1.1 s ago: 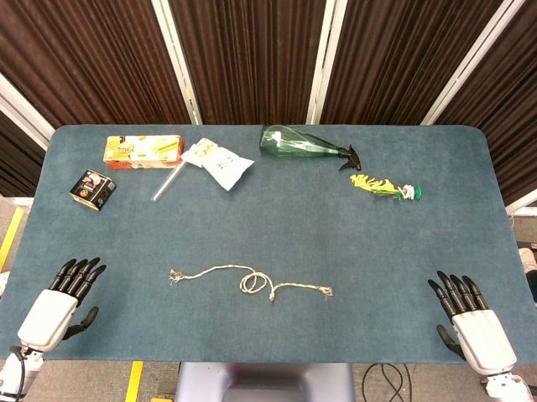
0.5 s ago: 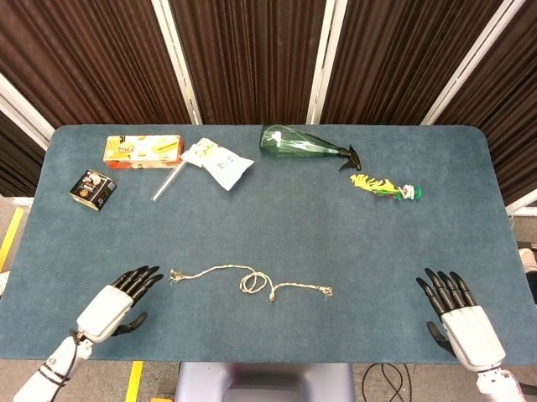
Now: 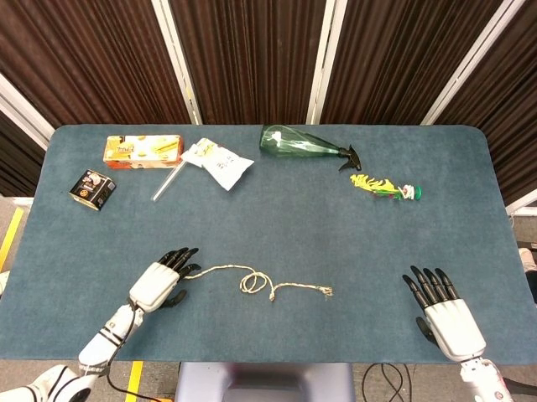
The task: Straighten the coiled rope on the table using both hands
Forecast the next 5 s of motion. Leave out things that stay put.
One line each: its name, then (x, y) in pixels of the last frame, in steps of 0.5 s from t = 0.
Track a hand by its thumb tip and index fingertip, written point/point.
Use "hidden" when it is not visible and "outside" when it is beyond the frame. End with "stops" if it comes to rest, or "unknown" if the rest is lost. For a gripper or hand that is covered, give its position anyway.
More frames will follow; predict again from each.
beige rope: (253, 280) (253, 280) (253, 280) (253, 280) (253, 281) (252, 282) (251, 282) (251, 283) (250, 283) (252, 281) (263, 270)
left robot hand: (185, 291)/(201, 267) (183, 280)/(191, 268) (180, 280)/(185, 273) (179, 279)/(182, 272) (174, 278)/(178, 271) (167, 277)/(171, 269) (164, 276)/(168, 268) (162, 275)/(166, 268) (157, 271)/(161, 264) (143, 264)/(147, 257) (122, 255)/(125, 248)
right robot hand: (418, 317)/(403, 276) (418, 316)/(403, 274) (420, 317)/(406, 274) (419, 317)/(404, 275) (391, 311)/(377, 278) (344, 300)/(332, 282) (322, 292)/(313, 280) (319, 290)/(313, 279) (326, 286)/(320, 275) (351, 274)/(347, 264) (403, 264)/(401, 254)

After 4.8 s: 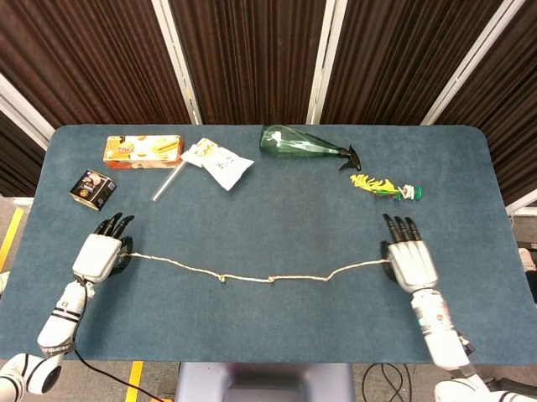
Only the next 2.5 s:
beige rope: (258, 278) (274, 253) (276, 261) (276, 267) stops
left robot hand: (126, 256)/(129, 250) (113, 252)/(117, 245) (119, 254)/(122, 247) (126, 256)/(131, 248) (117, 264)/(125, 227) (86, 287)/(84, 244)
right robot hand: (388, 262)/(385, 252) (432, 266)/(431, 258) (431, 272)/(429, 263) (428, 281)/(422, 260) (441, 291)/(435, 245) (444, 296)/(438, 247)

